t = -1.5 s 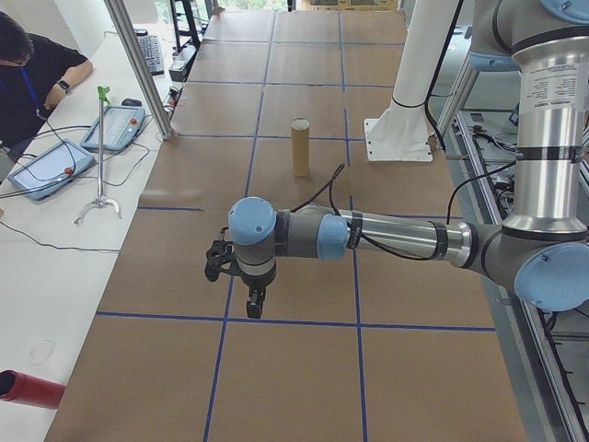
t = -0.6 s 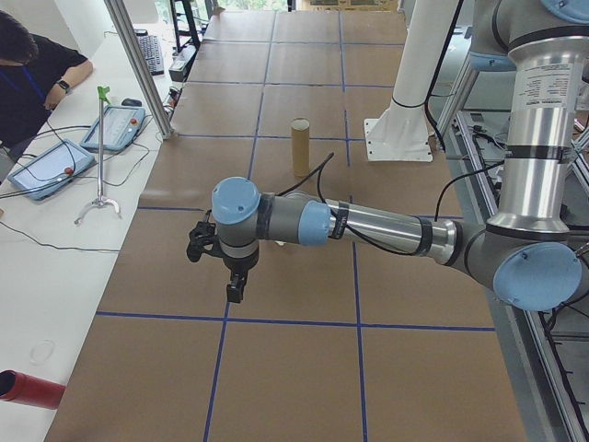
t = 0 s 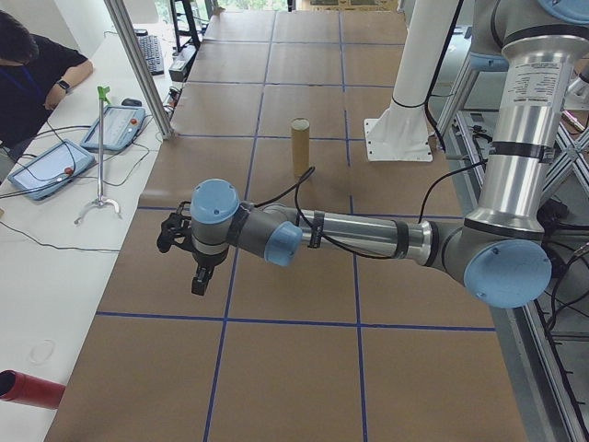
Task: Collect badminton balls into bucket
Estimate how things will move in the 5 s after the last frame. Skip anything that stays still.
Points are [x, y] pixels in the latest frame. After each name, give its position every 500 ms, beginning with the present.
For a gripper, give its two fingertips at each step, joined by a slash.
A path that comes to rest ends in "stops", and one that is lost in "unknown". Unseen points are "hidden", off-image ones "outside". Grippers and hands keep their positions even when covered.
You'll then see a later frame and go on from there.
white shuttlecock: hidden hidden hidden [277, 236] [274, 233] [273, 230] [275, 225] [278, 215] [283, 190] [288, 166] [291, 137]
black robot gripper: [197, 295]/[201, 288] [225, 278]/[227, 271] [253, 261]/[254, 253] [269, 249]/[269, 241] [272, 242]/[272, 235] [275, 235]/[275, 229] [277, 230]/[277, 224] [279, 218]/[280, 212] [283, 189]/[286, 184] [286, 161]/[292, 156] [289, 129]/[296, 125]

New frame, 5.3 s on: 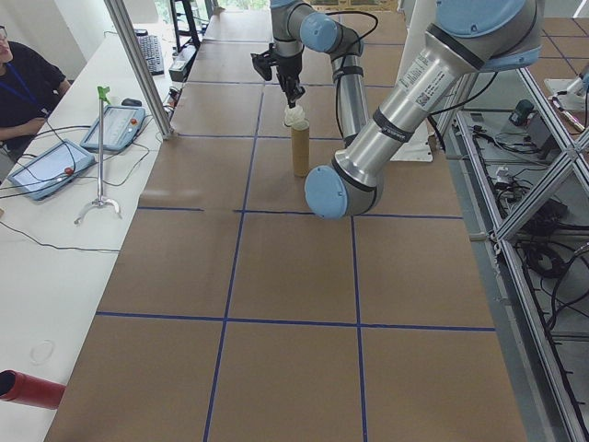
black robot gripper: [291, 107]/[296, 103] [293, 106]/[298, 103] [296, 106]/[300, 103] [298, 107]/[302, 104] [296, 112]/[300, 109] [281, 123]/[282, 118] [263, 157]/[264, 151] [243, 226]/[245, 219] [223, 294]/[226, 287] [249, 330]/[252, 322] [265, 342]/[267, 334]

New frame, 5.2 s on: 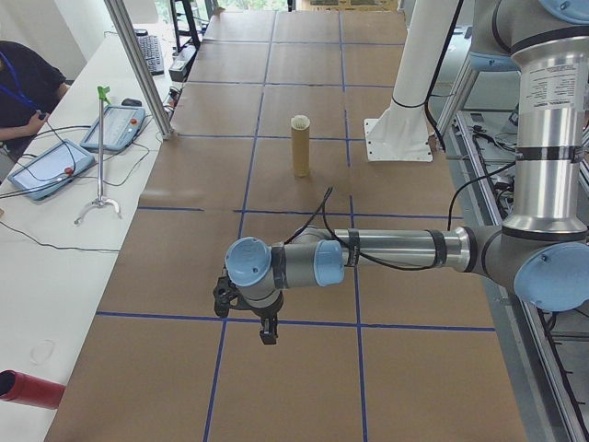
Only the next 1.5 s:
black robot gripper: [269, 344]/[271, 336] [269, 346]/[271, 339] [261, 341]/[263, 333] [248, 331]/[250, 322]

